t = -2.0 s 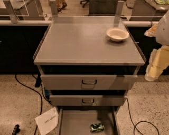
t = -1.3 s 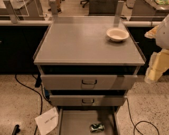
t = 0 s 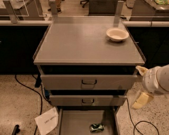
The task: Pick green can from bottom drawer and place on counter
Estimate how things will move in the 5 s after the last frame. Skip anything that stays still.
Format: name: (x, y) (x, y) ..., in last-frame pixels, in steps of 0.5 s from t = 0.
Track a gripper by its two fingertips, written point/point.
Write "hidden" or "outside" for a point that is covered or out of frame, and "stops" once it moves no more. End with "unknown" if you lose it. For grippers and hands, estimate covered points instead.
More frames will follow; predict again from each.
robot gripper: (136, 67)/(134, 108) (136, 66)/(133, 106) (132, 71)/(128, 110) (125, 79)/(120, 117) (118, 87)/(112, 123) (116, 89)/(111, 124) (114, 90)/(110, 124) (111, 97)/(106, 127) (107, 103)/(103, 129) (108, 104)/(103, 131) (109, 104)/(102, 131)

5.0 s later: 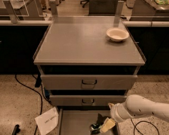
robot gripper: (109, 104)/(102, 131) (107, 105)/(99, 132) (107, 105)/(99, 132) (106, 107)/(98, 133) (104, 113)/(97, 134) (105, 115)/(98, 134) (105, 115)/(98, 134) (105, 118)/(99, 134) (106, 120)/(100, 134) (106, 118)/(99, 134) (105, 116)/(97, 133)

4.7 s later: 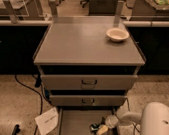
robot gripper: (106, 116)/(98, 134) (105, 115)/(97, 133) (104, 115)/(97, 133) (103, 115)/(96, 133) (102, 115)/(96, 133) (101, 116)/(95, 134) (100, 118)/(94, 134) (99, 120)/(94, 134) (97, 123)/(94, 133) (97, 123)/(94, 131) (98, 122)/(94, 130)

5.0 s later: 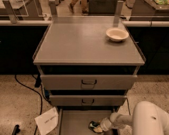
green can: (96, 127) (97, 124) (99, 121) (99, 118) (98, 117) (94, 115) (89, 111) (88, 106) (89, 100) (89, 92) (89, 79)
robot gripper: (98, 122)/(94, 130) (100, 120)/(96, 128) (102, 117)/(97, 126) (102, 115)/(98, 123) (100, 112)/(96, 122) (96, 109)/(92, 121) (90, 105)/(87, 118) (89, 99)/(85, 114) (89, 93)/(86, 109) (90, 84)/(86, 101) (90, 70)/(85, 88)

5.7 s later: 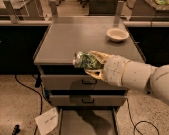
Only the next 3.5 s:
green can: (88, 61) (95, 54) (101, 48) (105, 42) (104, 41) (104, 41) (103, 42) (103, 44)
robot gripper: (90, 52)/(85, 70) (97, 46)/(92, 63) (104, 40)/(99, 56) (108, 35)/(103, 50) (106, 34)/(102, 48) (106, 34)/(101, 48) (106, 34)/(101, 49) (106, 35)/(101, 51)

